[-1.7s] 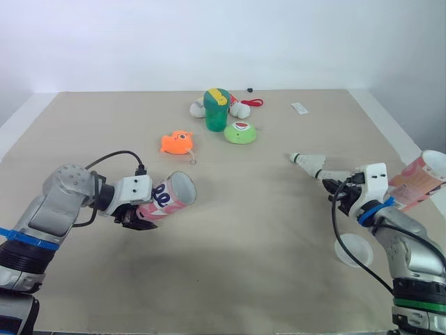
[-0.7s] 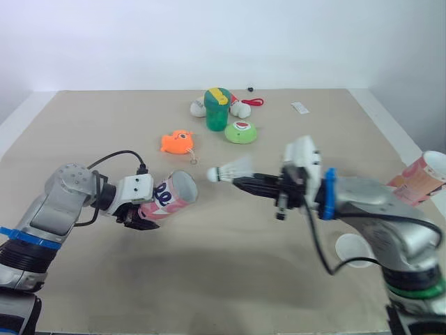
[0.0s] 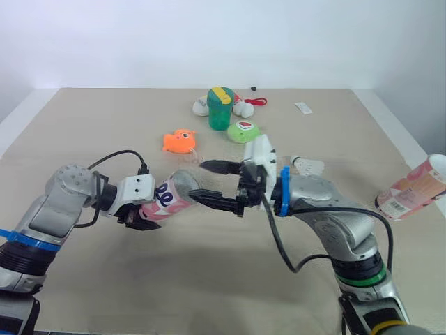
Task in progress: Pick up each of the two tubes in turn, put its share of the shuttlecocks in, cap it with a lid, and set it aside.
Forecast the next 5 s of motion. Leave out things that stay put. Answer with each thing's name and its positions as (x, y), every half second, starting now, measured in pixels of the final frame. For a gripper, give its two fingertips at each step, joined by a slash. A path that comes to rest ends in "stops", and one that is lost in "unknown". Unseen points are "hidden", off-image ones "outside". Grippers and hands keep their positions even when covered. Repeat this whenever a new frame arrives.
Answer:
pink tube with dark blue lettering: (170, 196) (170, 196) (170, 196) (169, 196) (169, 195) (170, 194) (169, 195) (180, 190) (199, 182) (218, 174) (225, 187)
white shuttlecock: (307, 166) (307, 166) (305, 166) (287, 159) (217, 166) (185, 184) hidden hidden hidden (220, 163) (225, 175)
left gripper: (162, 226)/(153, 201) (162, 226)/(153, 201) (161, 226)/(153, 201) (161, 226)/(152, 201) (161, 225)/(152, 200) (161, 225)/(153, 200) (160, 225)/(152, 200) (176, 221)/(167, 197) (203, 214)/(193, 192) (231, 207)/(219, 187) (244, 214)/(227, 197)
right gripper: (188, 193)/(199, 165) (249, 184)/(270, 170) (287, 175)/(307, 171) (276, 165)/(280, 162) (210, 177)/(213, 174) (184, 180)/(186, 176) (174, 183)/(175, 179) (197, 192)/(198, 188) (248, 195)/(249, 191) (298, 199)/(299, 195) (340, 230)/(345, 211)

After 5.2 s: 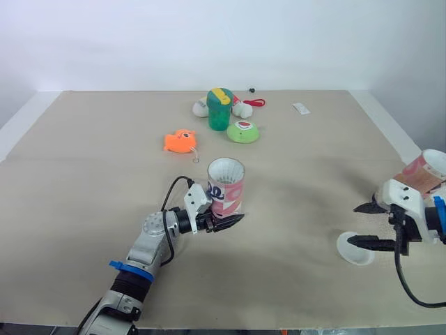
round white lid: (355, 248) (352, 247) (310, 217) (267, 188) (234, 164) (235, 167) (236, 169) (234, 170) (233, 170) (233, 173) (230, 174)
right gripper: (346, 240)/(353, 210) (342, 239)/(346, 231) (300, 208)/(304, 201) (259, 176)/(261, 170) (225, 152)/(227, 146) (227, 154)/(228, 148) (229, 156)/(230, 150) (229, 161)/(229, 155) (226, 161)/(227, 156) (226, 164)/(227, 159) (221, 165)/(222, 161)

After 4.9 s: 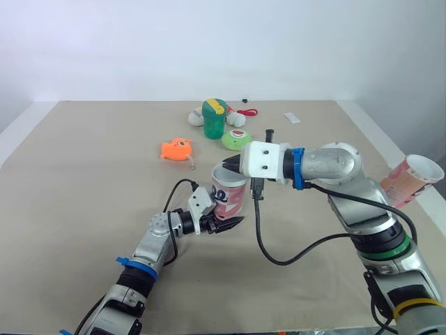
pink tube with dark blue lettering: (229, 192) (227, 192) (228, 193) (232, 193) (235, 192) (235, 194) (239, 196) (234, 199) (224, 199) stops
round white lid: (230, 174) (228, 174) (229, 175) (233, 176) (236, 176) (237, 178) (242, 180) (237, 182) (226, 181) stops
left gripper: (245, 217)/(229, 200) (244, 216)/(228, 200) (245, 217)/(229, 200) (248, 218)/(232, 201) (251, 219)/(234, 201) (251, 220)/(234, 202) (254, 223)/(236, 203) (246, 227)/(230, 202) (217, 233)/(207, 204) (199, 233)/(188, 205) (200, 233)/(188, 206)
right gripper: (222, 165)/(222, 161) (218, 165)/(219, 160) (218, 168)/(219, 159) (219, 175)/(221, 152) (225, 179)/(225, 174) (225, 179)/(226, 175) (237, 165)/(239, 160) (258, 181)/(263, 166) (252, 219)/(265, 193) (237, 230)/(250, 203) (224, 235)/(237, 207)

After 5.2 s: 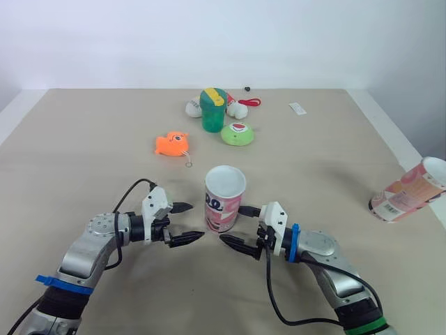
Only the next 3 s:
pink tube with dark blue lettering: (224, 199) (224, 198) (227, 194) (284, 180) (341, 166) (360, 164) (362, 168)
round white lid: (226, 181) (225, 181) (230, 174) (293, 161) (356, 147) (379, 144) (381, 147)
left gripper: (205, 233)/(194, 207) (218, 239)/(208, 210) (213, 230)/(201, 203) (229, 215)/(216, 188) (246, 201)/(231, 174) (247, 199)/(232, 172) (243, 202)/(228, 175)
right gripper: (219, 237)/(233, 208) (213, 230)/(229, 203) (213, 225)/(231, 200) (261, 205)/(283, 190) (309, 185)/(335, 179) (325, 185)/(354, 180) (324, 192)/(357, 187)

